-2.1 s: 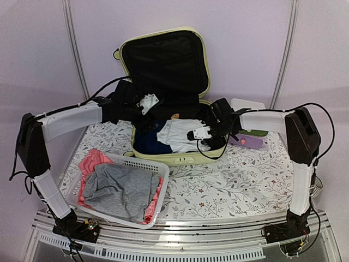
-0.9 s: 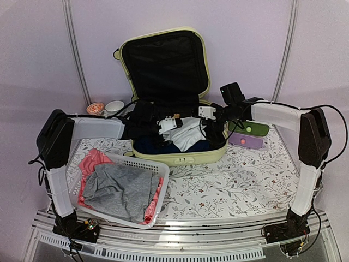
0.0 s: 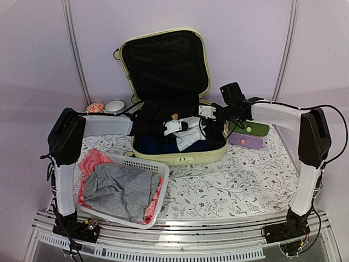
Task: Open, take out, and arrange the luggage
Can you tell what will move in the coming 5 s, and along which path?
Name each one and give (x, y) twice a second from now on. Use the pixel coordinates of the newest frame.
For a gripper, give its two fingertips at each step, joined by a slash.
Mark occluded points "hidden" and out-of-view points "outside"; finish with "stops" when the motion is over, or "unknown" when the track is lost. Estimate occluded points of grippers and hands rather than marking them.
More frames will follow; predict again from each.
white garment: (188, 132) (184, 122) (165, 122) (144, 144) (120, 166) (121, 171) (124, 165) (126, 179) (122, 189) (119, 188) (118, 188)
robot's left gripper: (174, 133)/(175, 137) (169, 115)/(169, 116) (152, 107)/(152, 108) (121, 126)/(122, 127) (101, 141)/(101, 143) (105, 151)/(105, 152) (107, 141)/(107, 143) (108, 166)/(107, 167) (106, 184)/(104, 195) (106, 149)/(110, 174) (106, 156)/(108, 177)
robot's right gripper: (201, 123)/(201, 121) (199, 118)/(200, 117) (183, 120)/(183, 118) (152, 144)/(152, 142) (133, 166)/(133, 163) (136, 171)/(136, 169) (141, 160)/(141, 158) (141, 184)/(141, 182) (139, 209)/(139, 204) (136, 202)/(136, 189) (126, 194)/(126, 194)

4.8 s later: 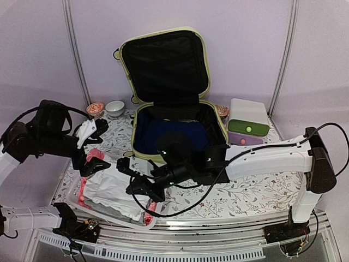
robot's left gripper: (103, 143)/(110, 166) (111, 187)/(111, 187) (114, 198)/(114, 198) (115, 178)/(115, 178) (117, 184)/(117, 184) (120, 142)/(122, 157) (116, 108)/(134, 125) (134, 111)/(151, 126) (156, 109)/(170, 124) (157, 112)/(172, 126) (150, 113)/(167, 127)
robot's right gripper: (128, 192)/(128, 191) (128, 204)/(128, 203) (132, 209)/(132, 209) (134, 184)/(134, 183) (141, 180)/(141, 180) (141, 163)/(142, 162) (165, 149)/(171, 130) (192, 137)/(202, 113) (201, 111)/(216, 98) (202, 116)/(219, 119) (196, 131)/(214, 136)

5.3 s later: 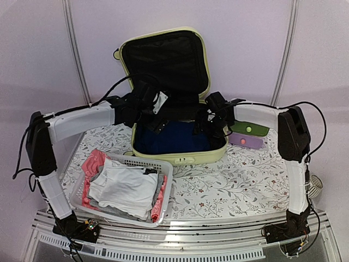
robot's left gripper: (148, 110)/(165, 124) (144, 110)/(161, 124) (142, 110)/(160, 123) (148, 107)/(166, 120) (169, 111)/(185, 121) (180, 116)/(184, 118) (164, 112)/(164, 112) (163, 114)/(163, 114) (163, 113)/(163, 113) (167, 115)/(167, 115) (176, 122)/(179, 123)
robot's right gripper: (194, 134)/(212, 140) (189, 136)/(202, 142) (186, 113)/(188, 115) (183, 104)/(184, 105) (184, 110)/(185, 110) (184, 109)/(185, 110) (186, 108)/(203, 118) (192, 125)/(207, 131) (198, 142)/(210, 145) (195, 135)/(195, 136) (186, 121)/(187, 123)

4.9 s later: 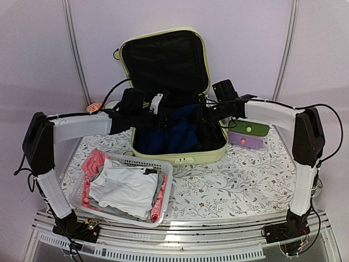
navy blue garment: (170, 131) (169, 133) (169, 132) (168, 131) (166, 125) (153, 114) (115, 124) (87, 134) (86, 148) (108, 168) (133, 187)
robot's left gripper: (176, 122)/(177, 122) (178, 125)/(178, 125) (171, 127)/(171, 127) (176, 129)/(179, 129) (144, 96)/(157, 101) (104, 92)/(121, 94) (62, 84)/(83, 81) (33, 85)/(55, 81) (36, 91)/(58, 89) (87, 115)/(95, 117) (129, 164)/(132, 166)
robot's right gripper: (187, 122)/(188, 123) (182, 124)/(189, 132) (177, 116)/(185, 129) (180, 124)/(181, 125) (176, 110)/(177, 111) (164, 74)/(164, 75) (128, 72)/(129, 73) (83, 97)/(83, 97) (87, 116)/(87, 116) (124, 138)/(124, 138) (172, 194)/(173, 194)

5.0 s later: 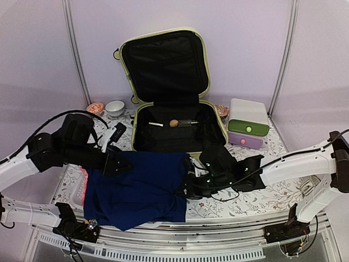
navy blue garment: (135, 188) (137, 188) (139, 188) (143, 186) (135, 183) (121, 181) (117, 181) (116, 182) (116, 183) (117, 185) (120, 187)
robot's left gripper: (129, 164)/(134, 167) (90, 158)/(109, 153) (98, 195)/(115, 187) (121, 194)/(123, 193) (105, 159)/(106, 158) (90, 162)/(91, 162) (91, 179)/(103, 177) (84, 145)/(89, 143) (114, 181)/(114, 181) (113, 159)/(113, 159) (152, 185)/(152, 185)
robot's right gripper: (175, 194)/(176, 194) (178, 193)/(179, 193) (178, 193)/(179, 194) (178, 192)/(179, 193) (165, 169)/(166, 169) (137, 179)/(139, 179) (148, 200)/(158, 197) (139, 168)/(151, 164) (136, 189)/(136, 189) (145, 174)/(146, 174) (182, 200)/(182, 199)

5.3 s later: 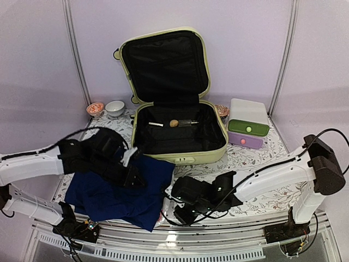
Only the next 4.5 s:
navy blue garment: (121, 189) (81, 172) stops
white plastic laundry basket: (122, 188) (86, 177) stops
pink garment: (120, 186) (85, 175) hidden hidden hidden hidden hidden hidden hidden hidden
robot's left gripper: (146, 185)/(146, 185) (105, 124)/(106, 123) (114, 134)/(133, 130) (130, 129)/(148, 125) (134, 128)/(151, 125) (135, 127)/(152, 124) (133, 122)/(150, 120) (131, 121)/(148, 119) (128, 135)/(145, 131) (126, 138)/(137, 134)
robot's right gripper: (176, 214)/(176, 214) (116, 199)/(117, 198) (161, 146)/(163, 145) (223, 132)/(234, 133) (245, 151)/(253, 155) (245, 149)/(248, 157) (244, 145)/(244, 152) (245, 136)/(245, 143) (244, 136)/(244, 142) (242, 136)/(242, 142)

